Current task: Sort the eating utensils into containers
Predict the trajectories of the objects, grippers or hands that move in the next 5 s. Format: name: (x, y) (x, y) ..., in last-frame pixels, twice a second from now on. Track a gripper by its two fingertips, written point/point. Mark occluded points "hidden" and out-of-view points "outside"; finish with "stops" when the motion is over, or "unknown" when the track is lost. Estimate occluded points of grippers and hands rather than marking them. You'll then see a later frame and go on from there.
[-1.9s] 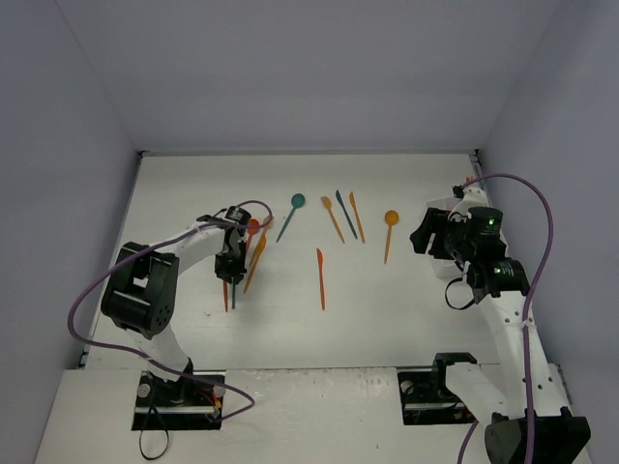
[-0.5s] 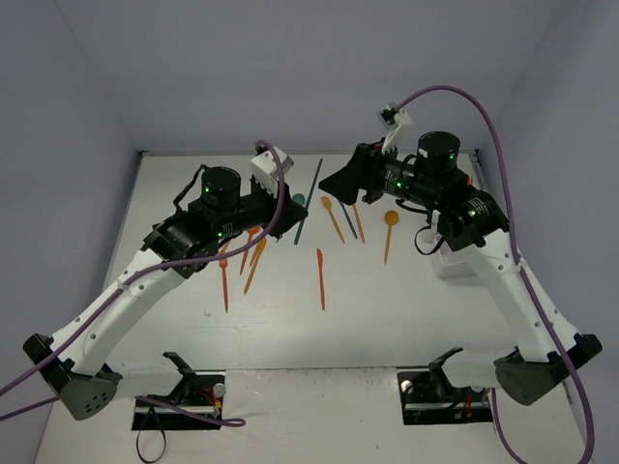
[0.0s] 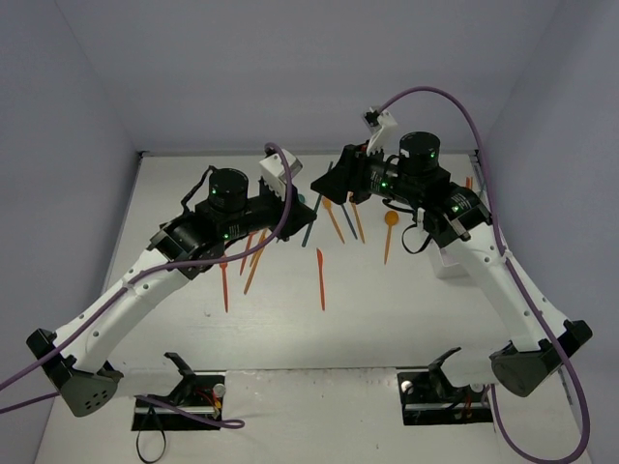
teal chopstick: (317, 204) (356, 184) (414, 164) (451, 178) (479, 188) hidden (474, 197) stops
robot's left gripper: (315, 215)/(317, 217) (310, 209)/(321, 218) (239, 222)/(276, 234) (175, 258)/(217, 259) (170, 262)/(211, 261) (173, 260)/(214, 259) (175, 260)/(215, 259) (177, 260)/(217, 260) stops
robot's right gripper: (311, 185)/(325, 180) (320, 181)/(323, 180) (421, 145)/(425, 145) (484, 139)/(488, 139) (483, 148)/(487, 148) (471, 177)/(477, 178) (439, 163)/(463, 164) (345, 231)/(365, 228) (320, 272)/(340, 268) (312, 275)/(330, 272) (317, 276)/(320, 276)

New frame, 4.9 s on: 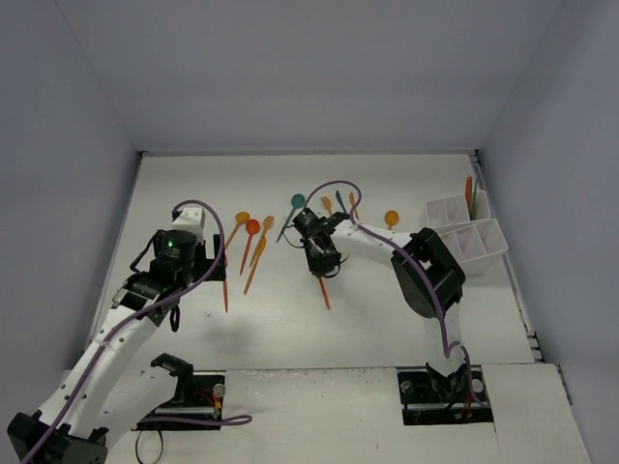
red-orange plastic knife: (320, 278) (383, 223) (437, 176) hidden hidden hidden hidden (480, 228) hidden hidden hidden
orange plastic knife: (255, 264) (255, 264) (255, 264) (255, 264) (255, 264) (255, 264) (255, 264) (255, 264) (255, 264) (255, 264) (275, 253)
robot's left gripper: (180, 261)/(220, 261) (180, 261)/(220, 261) (179, 260)/(219, 260) (177, 259)/(217, 259) (178, 261)/(218, 261) (179, 261)/(219, 261) (176, 260)/(216, 260) (186, 268)/(225, 265) (219, 263)/(247, 265) (244, 267)/(260, 271) (257, 274)/(262, 275)
robot's right gripper: (317, 276)/(320, 275) (321, 252)/(324, 252) (445, 176)/(449, 176) (508, 185)/(512, 186) (504, 201)/(507, 201) (498, 219)/(502, 219) (496, 214)/(508, 218) (478, 180)/(503, 189) (428, 206)/(451, 211) (421, 219)/(444, 223) (420, 223)/(443, 226)

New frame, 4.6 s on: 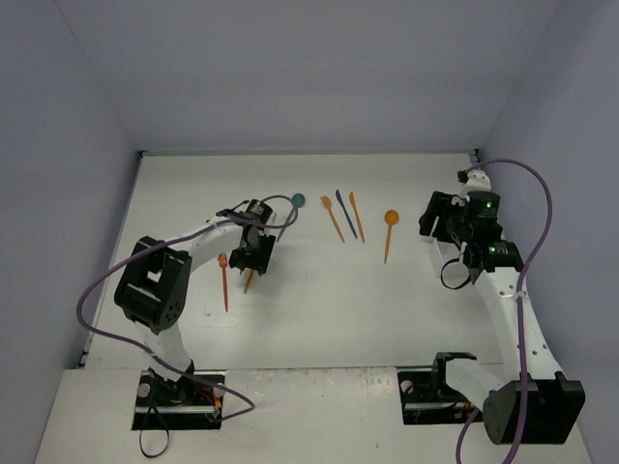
orange plastic knife: (255, 264) (280, 251) (305, 238) (337, 227) (354, 232) (363, 225) (386, 211) (466, 193) (496, 205) (500, 221) (494, 225)
robot's left gripper: (246, 270)/(261, 274) (260, 275)/(263, 276) (289, 264)/(292, 265) (330, 240)/(332, 242) (347, 245)/(349, 247) (346, 241)/(349, 244) (321, 224)/(347, 245) (212, 242)/(245, 246) (188, 255)/(222, 259) stops
robot's right gripper: (421, 220)/(444, 223) (418, 223)/(441, 226) (395, 218)/(415, 219) (362, 208)/(378, 202) (362, 203)/(374, 201) (366, 201)/(368, 201) (383, 191)/(386, 190) (484, 166)/(487, 167) (513, 176)/(516, 177) (508, 207)/(511, 208) (499, 210)/(503, 211)

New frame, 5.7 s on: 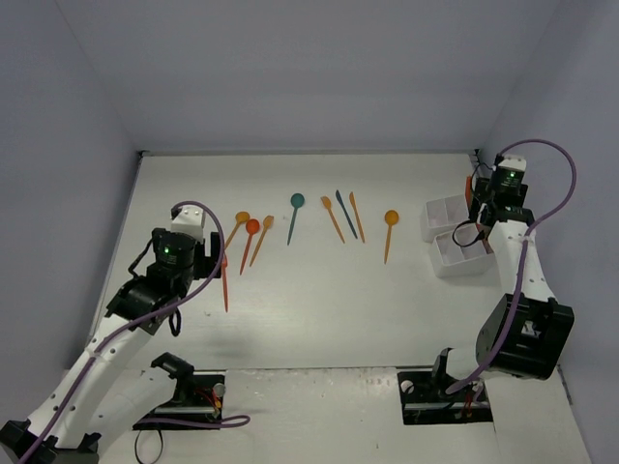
orange plastic knife: (357, 216) (357, 216) (357, 216) (360, 222) (367, 237) (374, 267) (371, 266) (368, 263) (380, 246) (449, 195) hidden
robot's right gripper: (482, 211)/(503, 215) (388, 183)/(407, 181) (358, 221)/(370, 219) (356, 223)/(364, 222) (367, 239)/(369, 239) (373, 283)/(383, 283) (365, 267)/(374, 267) (363, 257)/(367, 256) (367, 233)/(370, 233) (478, 185)/(482, 185) (507, 197)/(511, 198)

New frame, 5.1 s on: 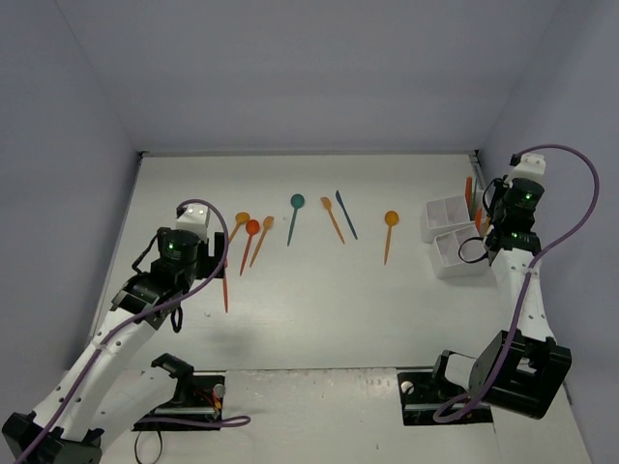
blue plastic knife: (346, 214) (346, 214) (346, 214) (346, 214) (346, 214) (346, 214) (348, 213) (356, 230) (363, 270) (364, 284) (369, 254)
robot's right gripper: (505, 199)/(509, 200) (502, 206)/(505, 206) (496, 216)/(503, 218) (454, 191)/(473, 193) (365, 222)/(380, 220) (350, 229)/(362, 227) (351, 226)/(358, 225) (358, 243)/(361, 243) (365, 299)/(373, 299) (353, 280)/(363, 279) (352, 272)/(355, 271)

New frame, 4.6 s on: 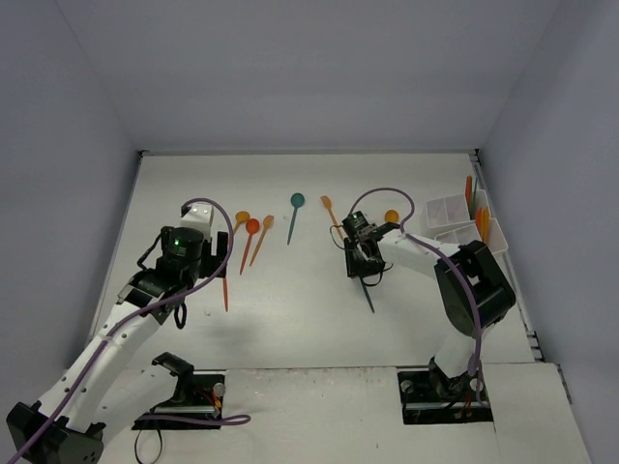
blue plastic knife: (364, 284) (371, 243) (422, 201) hidden hidden hidden hidden (490, 230) stops
robot's right gripper: (352, 277)/(361, 276) (351, 267)/(354, 267) (417, 179)/(421, 179) (505, 192)/(509, 193) (509, 199)/(512, 199) (497, 213)/(500, 213) (490, 216)/(503, 219) (432, 202)/(453, 205) (381, 240)/(398, 242) (378, 235)/(391, 237) (385, 226)/(391, 227)

